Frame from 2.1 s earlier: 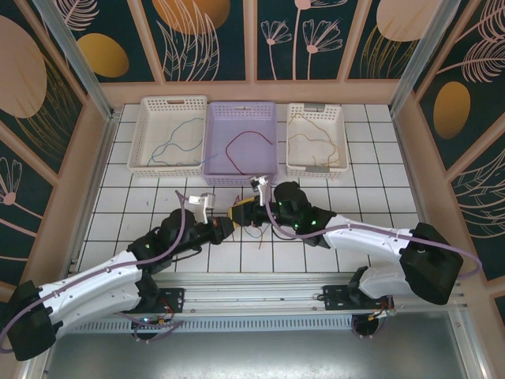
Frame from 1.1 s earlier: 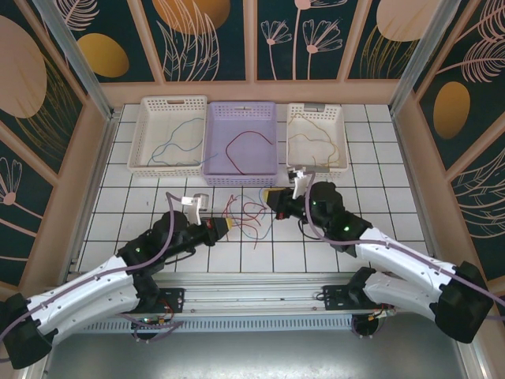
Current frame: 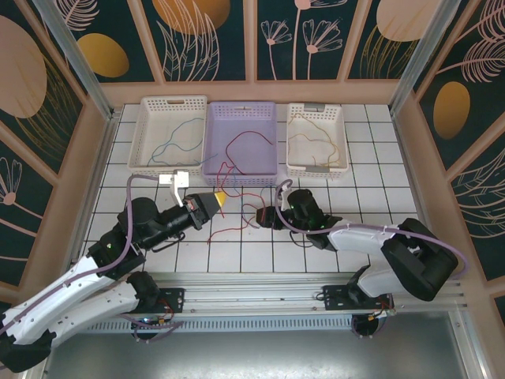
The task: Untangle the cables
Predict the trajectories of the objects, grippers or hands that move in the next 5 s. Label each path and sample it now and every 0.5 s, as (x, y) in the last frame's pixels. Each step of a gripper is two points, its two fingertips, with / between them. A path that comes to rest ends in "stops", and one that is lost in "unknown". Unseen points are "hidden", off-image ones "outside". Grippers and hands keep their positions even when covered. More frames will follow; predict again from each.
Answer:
red cable: (238, 223) (236, 223) (235, 219) (236, 220) (253, 197) (266, 161) (250, 139) (244, 145) (248, 152) stops
red cable: (233, 188) (226, 192) (224, 199) (223, 202) (222, 205) (222, 208) stops
robot's left gripper: (224, 194)/(224, 194) (219, 196)/(219, 196) (216, 204)/(216, 204) (216, 205)/(216, 205) (212, 210)/(213, 210) (213, 212)/(213, 212) (212, 213)/(212, 213) (212, 214)/(213, 214) stops
robot's right gripper: (257, 214)/(267, 213) (251, 221)/(261, 221) (244, 210)/(252, 211) (245, 210)/(246, 210) (255, 196)/(255, 196) (286, 163)/(286, 163) (255, 124)/(255, 124) (247, 139)/(250, 140) (258, 149)/(269, 150) (278, 206)/(291, 207) (273, 221)/(286, 222)

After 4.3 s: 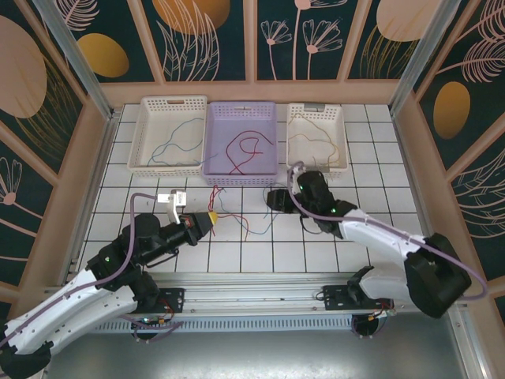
red cable: (224, 211) (224, 210) (224, 210) (224, 210) (223, 211) (221, 215) (218, 219) (215, 216) (227, 169) (241, 156) (253, 155)
blue cable: (257, 207) (257, 207) (257, 207) (257, 209) (263, 201) (280, 177) (318, 151) (344, 143) (342, 155) (338, 162) (335, 168)
robot's left gripper: (216, 214)/(216, 214) (216, 213)/(217, 213) (216, 213)/(217, 213) (215, 213)/(215, 213) (213, 213)/(214, 213) (211, 219)/(212, 219) (211, 222)/(211, 222) (209, 221)/(209, 221) (225, 175)/(225, 175) (241, 142)/(241, 143) (258, 147)/(259, 147)
robot's right gripper: (269, 196)/(281, 196) (278, 219)/(290, 220) (272, 219)/(283, 221) (273, 216)/(281, 217) (275, 213)/(275, 213) (291, 184)/(291, 184) (332, 138)/(332, 138) (364, 130)/(364, 130) (361, 144)/(361, 144) (359, 149)/(360, 149) (360, 151)/(360, 151)

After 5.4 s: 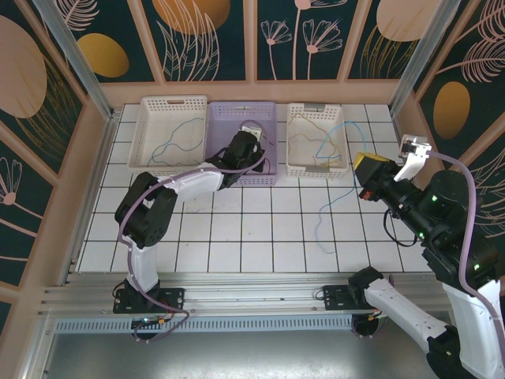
red cable: (254, 159) hidden (232, 155) stops
blue cable: (339, 173) (339, 171) (306, 141) (252, 100) (213, 79) (195, 90) (175, 101) (171, 105) (180, 108) (180, 121) (181, 111)
robot's left gripper: (258, 152)/(260, 153) (253, 145)/(267, 149) (232, 108)/(262, 114) (171, 140)/(203, 141) (142, 172)/(173, 170) (132, 185)/(164, 181) stops
robot's right gripper: (357, 154)/(358, 154) (356, 155)/(356, 155) (330, 141)/(330, 141) (273, 89)/(273, 89) (217, 48)/(217, 48) (189, 80)/(189, 80) (174, 80)/(174, 80) (176, 69)/(176, 69) (187, 88)/(187, 88) (180, 99)/(180, 99) (180, 85)/(180, 85)

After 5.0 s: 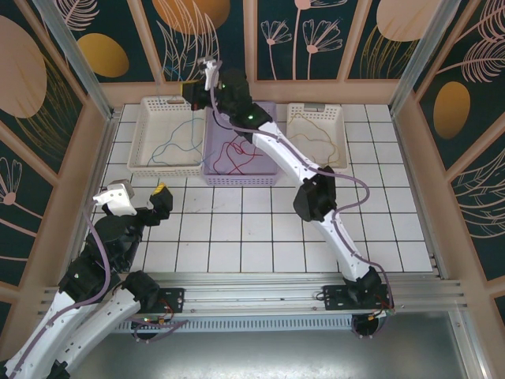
blue cable: (181, 111) (170, 107) (176, 121) (181, 121) (185, 105) (184, 125) (182, 135) (181, 146) (180, 150) stops
robot's left gripper: (130, 188)/(162, 184) (130, 188)/(162, 184) (130, 188)/(162, 184) (130, 188)/(162, 184) (130, 188)/(162, 184) (130, 188)/(162, 184) (133, 188)/(165, 184) (154, 185)/(186, 184) (172, 197)/(201, 191) (173, 203)/(198, 192) (182, 190)/(197, 182)
robot's right gripper: (180, 86)/(180, 86) (173, 66)/(173, 65) (186, 103)/(186, 103) (180, 79)/(180, 79) (183, 64)/(183, 64) (189, 88)/(189, 88) (192, 112)/(192, 112) (190, 128)/(201, 125) (213, 80)/(232, 76) (282, 135)/(313, 127) (322, 170)/(353, 162)

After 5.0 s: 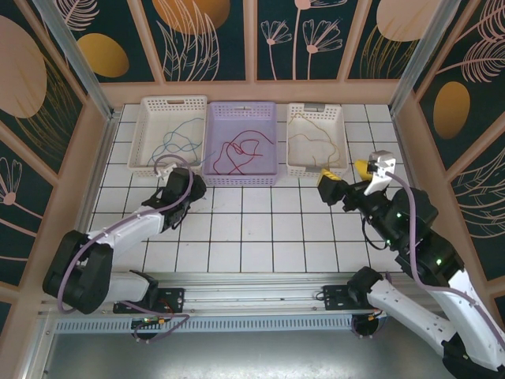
blue cable: (180, 150) (180, 150) (179, 146) (178, 140) (180, 134) stops
robot's left gripper: (182, 190)/(197, 182) (188, 181)/(192, 179) (186, 174)/(187, 174) (167, 131)/(167, 131) (166, 139)/(176, 134) (164, 133)/(187, 121) (192, 156)/(216, 152) (194, 156)/(213, 154) (196, 158)/(212, 157) (200, 158)/(208, 157) (201, 157)/(205, 157)
robot's right gripper: (322, 170)/(353, 162) (325, 176)/(356, 168) (325, 178)/(355, 169) (322, 180)/(352, 171) (320, 182)/(350, 173) (319, 184)/(348, 176) (318, 185)/(347, 176) stops

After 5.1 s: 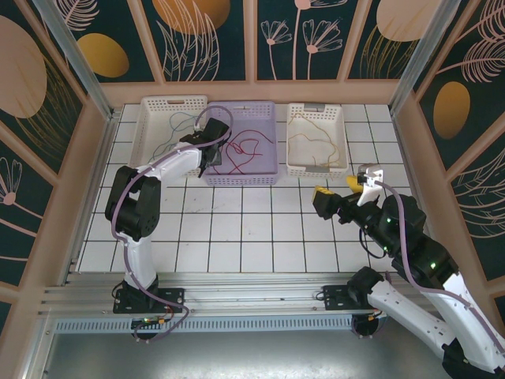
robot's left gripper: (201, 157)/(205, 157) (200, 157)/(207, 157) (201, 156)/(205, 156) (200, 151)/(204, 151) (198, 151)/(209, 151) stops

